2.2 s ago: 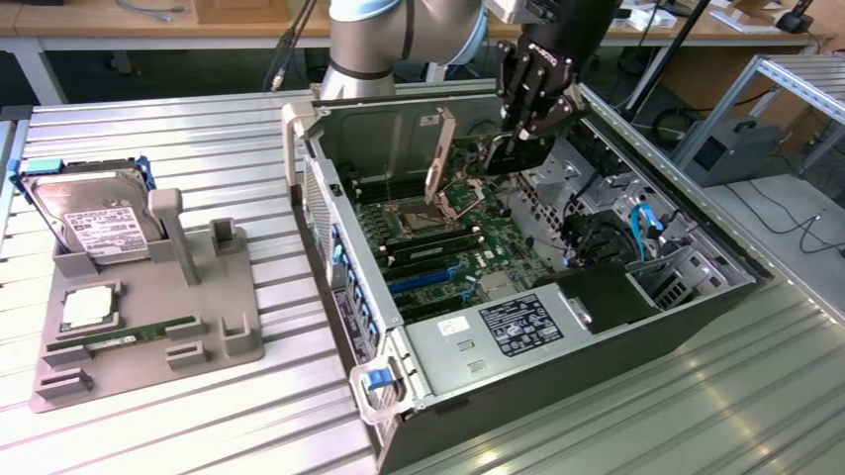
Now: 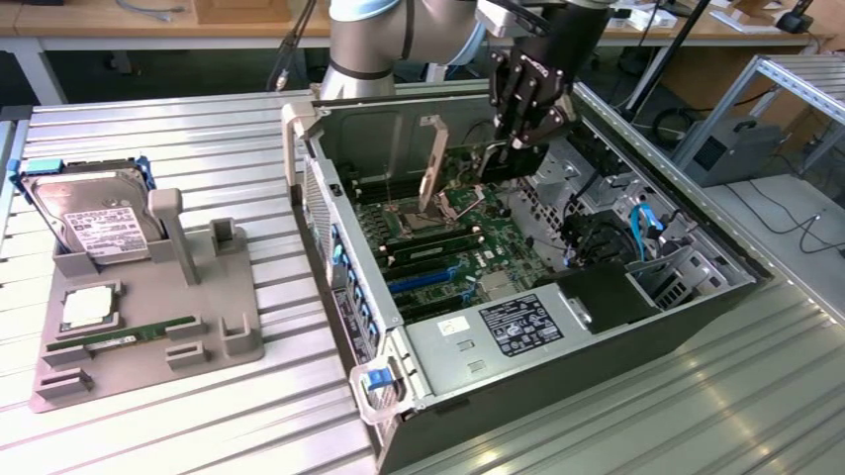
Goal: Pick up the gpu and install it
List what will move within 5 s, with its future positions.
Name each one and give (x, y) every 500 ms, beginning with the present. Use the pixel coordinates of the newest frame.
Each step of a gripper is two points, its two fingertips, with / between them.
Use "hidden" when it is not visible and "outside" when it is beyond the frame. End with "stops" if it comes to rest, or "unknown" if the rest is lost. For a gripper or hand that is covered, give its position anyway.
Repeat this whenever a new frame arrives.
graphics card: (486, 164) (484, 164) (483, 166) (482, 169) (482, 171) (481, 173) (480, 174) (479, 176) stops
gripper: (498, 148)/(506, 158) (497, 150)/(505, 159) (496, 152)/(504, 161) (495, 154)/(503, 163) (494, 156)/(502, 165) (494, 158)/(501, 167) (493, 159)/(501, 169) (493, 161)/(500, 171) stops

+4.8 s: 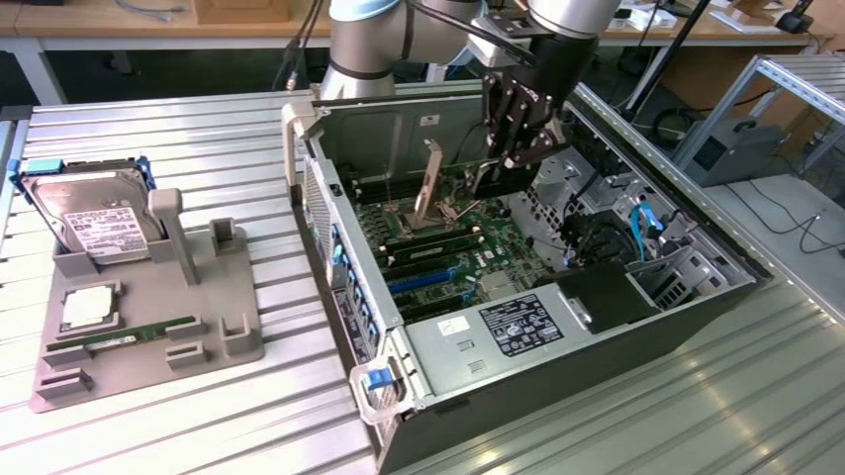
graphics card: (478, 181) (477, 184) (476, 186) (475, 187) (474, 190) (473, 192) (472, 195) (472, 201) (470, 206) (469, 210) (468, 215)
gripper: (491, 166)/(499, 176) (491, 169)/(498, 178) (490, 170)/(497, 180) (490, 172)/(497, 182) (489, 174)/(496, 184) (488, 176)/(496, 186) (487, 179)/(494, 189) (487, 185)/(494, 195) (485, 189)/(493, 199) (484, 195)/(491, 205) (483, 200)/(491, 210)

